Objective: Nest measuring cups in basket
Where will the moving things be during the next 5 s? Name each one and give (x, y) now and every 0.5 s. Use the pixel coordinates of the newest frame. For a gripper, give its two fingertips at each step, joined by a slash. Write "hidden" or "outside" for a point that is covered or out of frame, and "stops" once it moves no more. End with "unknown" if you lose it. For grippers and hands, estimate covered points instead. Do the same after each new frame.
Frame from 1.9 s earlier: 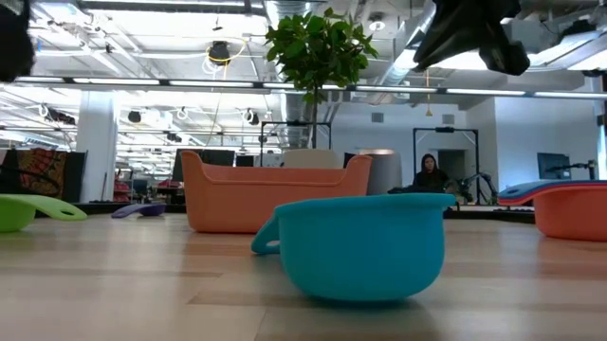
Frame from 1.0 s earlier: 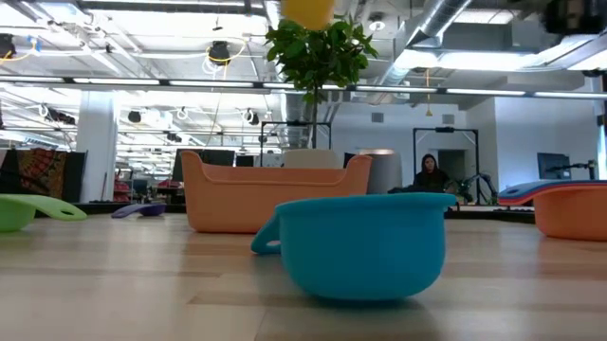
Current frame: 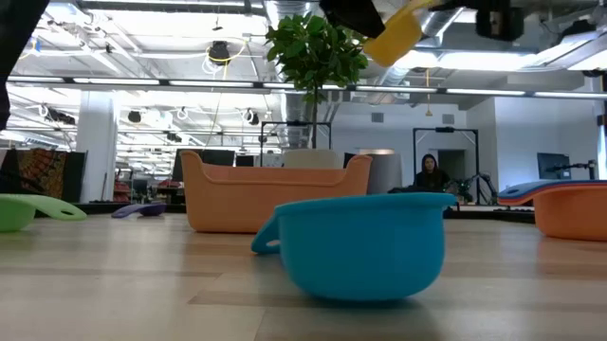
yellow measuring cup: (399, 31) (399, 24) hidden hidden hidden hidden (441, 25) (466, 77) (480, 117) (491, 105) (501, 96)
robot's left gripper: (388, 38)/(388, 38) (389, 24)/(390, 22) (385, 5)/outside (395, 6)/outside outside outside (411, 37)/(411, 37) (469, 83)/(469, 83) (465, 127)/(466, 127) (481, 109)/(481, 109) (489, 103)/(489, 103)
robot's right gripper: outside/(432, 8) outside outside outside outside outside outside/(516, 2) (552, 14)/(559, 32) (545, 31)/(549, 41) (494, 48)/(502, 63) (494, 74)/(502, 81)

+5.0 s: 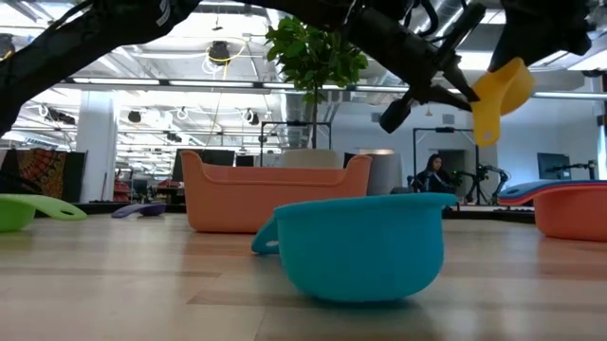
yellow measuring cup: (501, 96) (510, 96) (530, 74) (546, 108) (561, 142) (575, 170) (583, 179) (583, 179) (583, 179) (582, 184) (581, 189)
robot's left gripper: (489, 103)/(489, 103) (495, 98)/(496, 98) (504, 82)/(508, 76) (505, 68)/(510, 56) (490, 32)/(494, 20) (480, 43)/(485, 32) (480, 44)/(485, 33) (476, 52)/(481, 41) (420, 93)/(422, 91) (391, 90)/(391, 89) (384, 95)/(385, 94)
robot's right gripper: (494, 74)/(502, 81) (512, 79)/(516, 83) (530, 58)/(531, 59) (553, 72)/(553, 72) (533, 108)/(533, 108) (541, 139)/(541, 140) (542, 122)/(550, 141) (541, 82)/(544, 96) outside outside outside

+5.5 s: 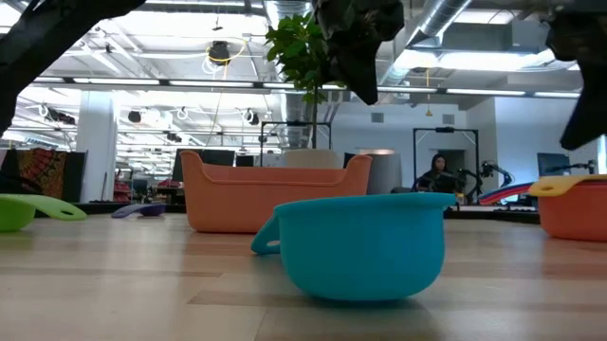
yellow measuring cup: (580, 193) (580, 193) (580, 193) (580, 193) (579, 193) (578, 193) (575, 194) (571, 194) stops
robot's left gripper: (374, 102)/(375, 101) (432, 144)/(433, 143) (470, 188)/(470, 188) (495, 202)/(495, 202) (509, 209)/(510, 209) (503, 212)/(503, 212) (504, 211)/(505, 211) (509, 211)/(510, 211) (508, 213)/(509, 212) (467, 144)/(468, 143) (382, 95)/(383, 94)
robot's right gripper: (560, 144)/(560, 144) outside outside (544, 202)/(545, 202) (503, 183)/(505, 184) (562, 155)/(563, 156) outside (540, 198)/(541, 198) (528, 193)/(530, 193) (489, 81)/(495, 86) (436, 36)/(439, 43)

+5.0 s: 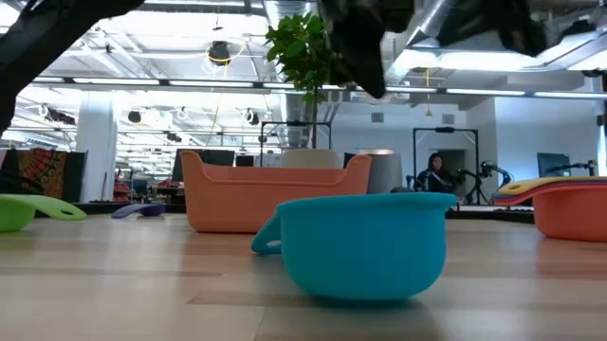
green measuring cup: (21, 211) (21, 211) (21, 211) (21, 211) (20, 201) (18, 188) (16, 176) (68, 95) (191, 88) (306, 48) (340, 26)
robot's left gripper: (382, 95)/(383, 94) (301, 82)/(302, 81) (115, 118)/(118, 116) outside/(13, 161) outside outside outside (69, 108)/(70, 105) (171, 83)/(172, 80) (293, 50)/(293, 46) (329, 29)/(329, 24)
robot's right gripper: (436, 36)/(439, 43) outside outside (398, 1)/(400, 8) (390, 19)/(393, 26) (389, 20)/(392, 26) (389, 17)/(391, 24) (394, 3)/(395, 11) (395, 3)/(396, 9) outside/(391, 21) outside/(376, 8)

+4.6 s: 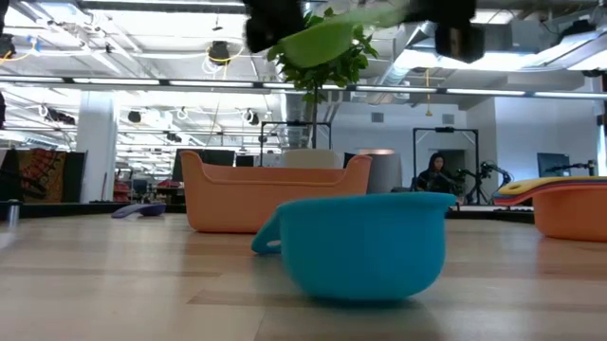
green measuring cup: (329, 39) (343, 23) (363, 24) (401, 1) hidden hidden (385, 25) (385, 45) (384, 62) (382, 74) (430, 91)
robot's left gripper: (308, 43)/(309, 39) (329, 27)/(329, 23) (313, 45)/(318, 33) outside outside outside outside (392, 47)/(392, 47) (375, 56)/(375, 56) (369, 54)/(369, 54) (360, 81)/(363, 70)
robot's right gripper: outside/(387, 22) outside/(375, 8) (374, 1)/(374, 2) outside outside outside outside outside (382, 30)/(383, 34) (363, 70)/(362, 70) (429, 102)/(429, 103)

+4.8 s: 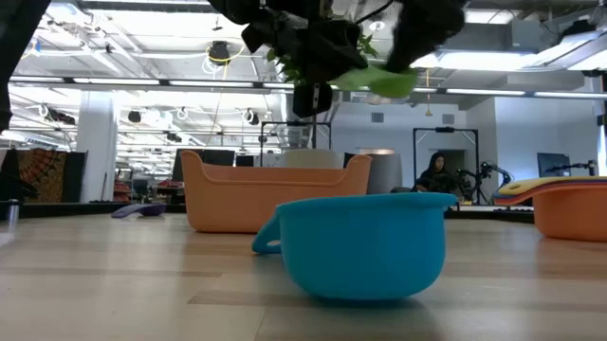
green measuring cup: (381, 81) (503, 104) (566, 161) (566, 172) (560, 178) (556, 188) stops
robot's left gripper: (366, 68)/(367, 64) (356, 82)/(360, 66) (354, 83)/(359, 67) (354, 86)/(358, 70) (350, 89)/(354, 73) (334, 79)/(338, 64) (259, 81)/(263, 72) (237, 63)/(235, 52) (250, 31)/(247, 20) outside outside
robot's right gripper: (383, 84)/(383, 84) (490, 117)/(489, 118) (559, 170)/(559, 172) (568, 177)/(570, 181) (571, 166)/(581, 177) (587, 156)/(594, 164) (485, 81)/(490, 94) (466, 99)/(473, 113) (400, 83)/(407, 101) (404, 23)/(404, 47) (409, 1)/(409, 11)

